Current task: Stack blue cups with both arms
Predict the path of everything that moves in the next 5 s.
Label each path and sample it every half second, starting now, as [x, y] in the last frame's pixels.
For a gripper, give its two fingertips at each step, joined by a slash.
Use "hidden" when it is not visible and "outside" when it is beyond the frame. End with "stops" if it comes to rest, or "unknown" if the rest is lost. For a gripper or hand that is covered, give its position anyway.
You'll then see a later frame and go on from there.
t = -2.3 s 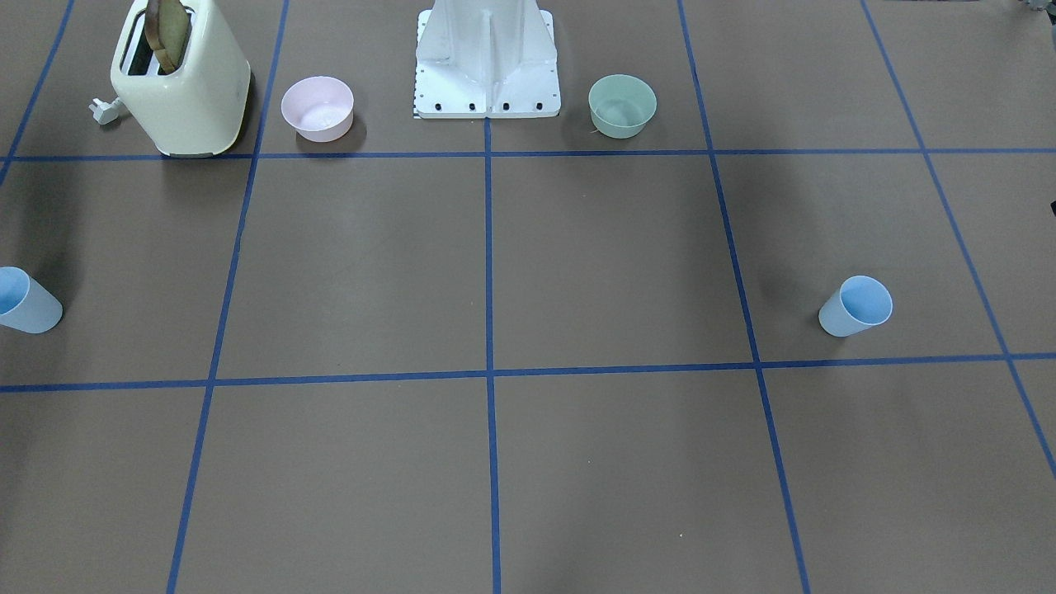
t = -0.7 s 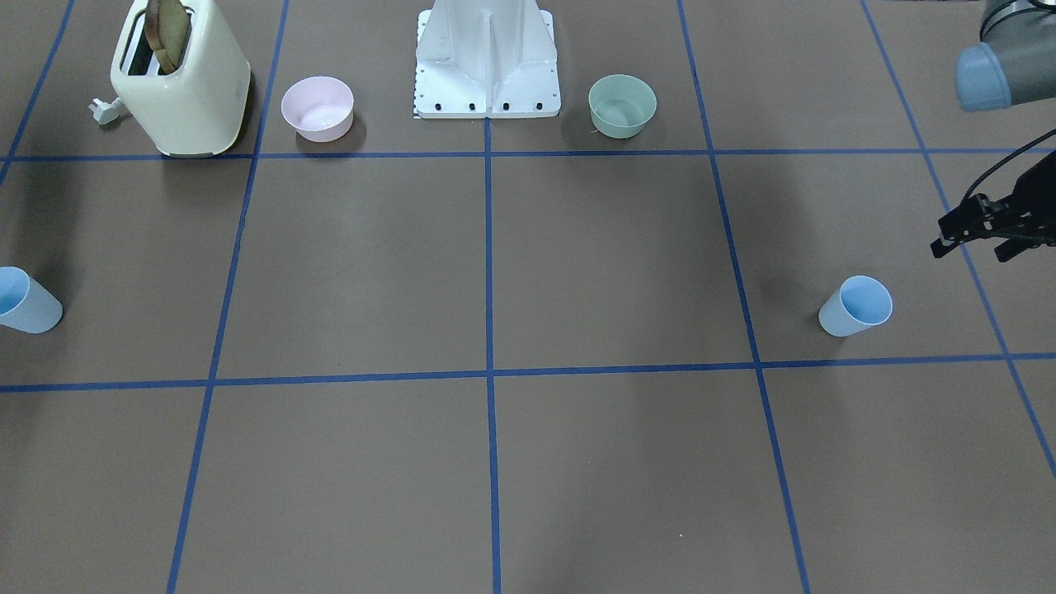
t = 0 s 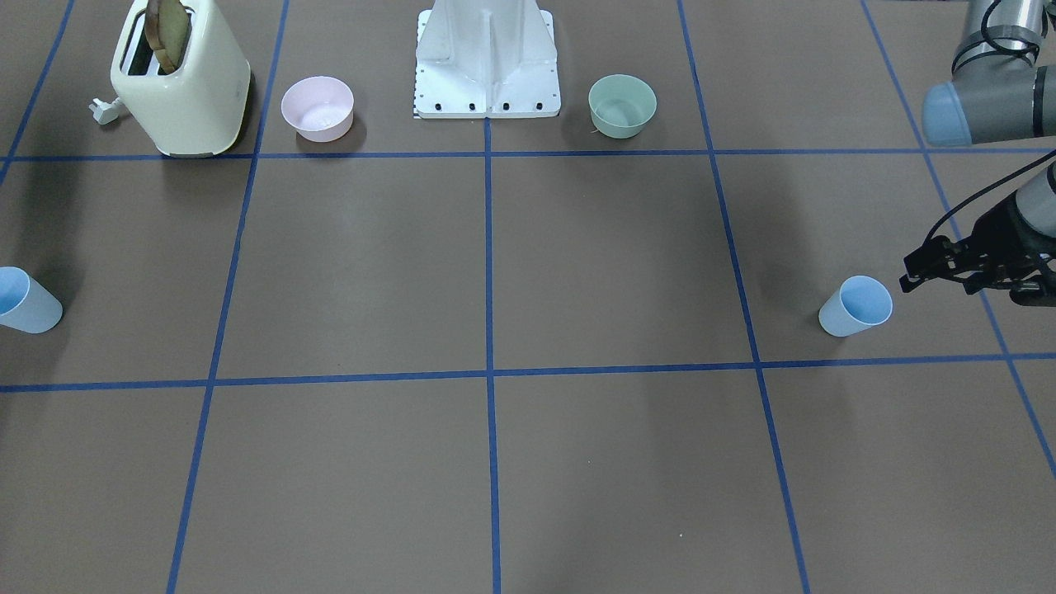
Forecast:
light blue cup: [855, 307] [855, 307] [855, 307] [855, 307] [853, 308] [837, 298] [778, 278] [664, 265] [573, 248] [524, 236] [504, 234]
robot's left gripper: [964, 289]/[904, 286] [949, 304]/[894, 301] [933, 310]/[884, 308] [910, 309]/[866, 307] [886, 309]/[870, 308] [867, 299]/[866, 299] [826, 277]/[825, 277] [700, 264]/[699, 264] [587, 238]/[586, 238] [548, 226]/[547, 226] [528, 225]/[527, 225]
robot's right gripper: outside outside outside outside outside outside outside outside outside [11, 290]/outside [2, 301]/outside

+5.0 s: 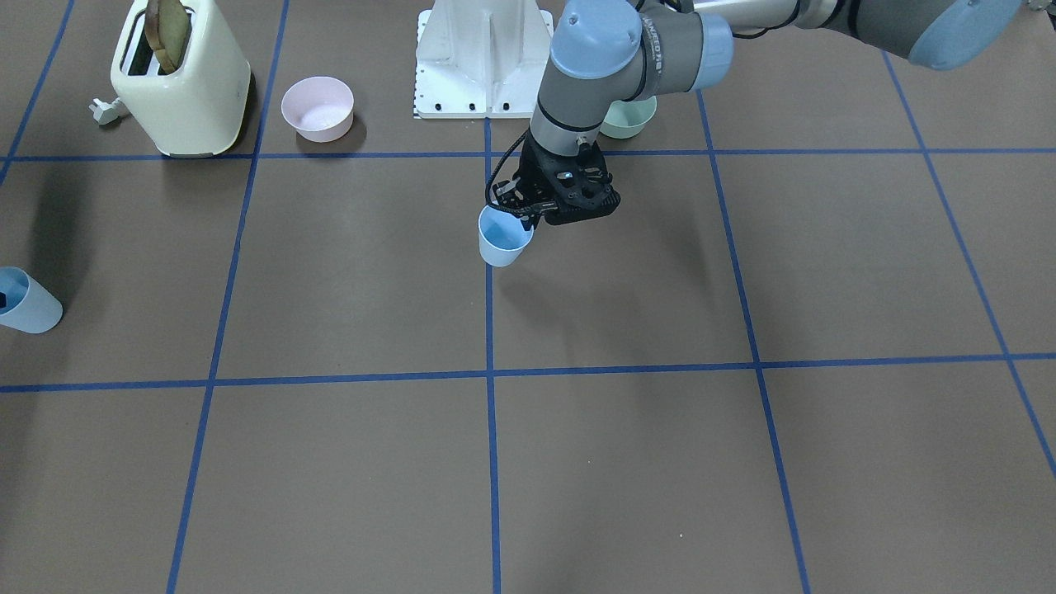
light blue cup: [25, 300] [27, 301] [31, 306] [43, 310] [84, 301] [187, 289] [302, 274] [397, 251] [447, 228] [479, 211] [500, 205]
robot's left gripper: [530, 225]/[528, 225] [514, 224]/[513, 225] [518, 228]/[517, 229] [521, 229]/[517, 230] [528, 226]/[508, 230] [573, 219]/[524, 225] [644, 213]/[582, 213] [724, 227]/[660, 222] [754, 237]/[692, 230] stops
robot's right gripper: [5, 300]/outside outside outside [3, 322]/[1, 322] [39, 311]/[37, 311] [157, 299]/[155, 300] [281, 284]/[279, 285] [373, 261]/[371, 261] [439, 230]/[438, 231] [469, 214]/[467, 214] [476, 209]/[474, 210]

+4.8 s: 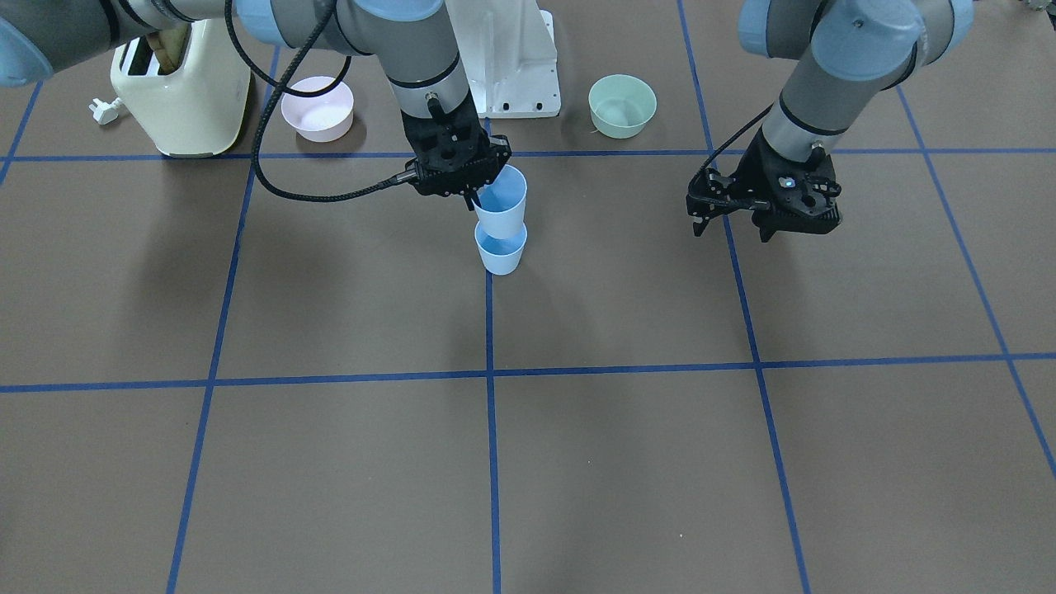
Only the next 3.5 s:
light blue cup: [500, 200] [501, 214] [501, 228] stops
robot's left gripper: [759, 237]/[698, 231] [760, 238]/[699, 232] [759, 239]/[698, 232] [762, 240]/[701, 233] [832, 248]/[768, 236] [979, 258]/[907, 243] outside/[1039, 242] outside
robot's right gripper: [475, 209]/[474, 209] [476, 213]/[474, 213] [479, 212]/[473, 214] [491, 209]/[441, 223] [360, 283]/[286, 295] [137, 317]/[49, 329] outside outside

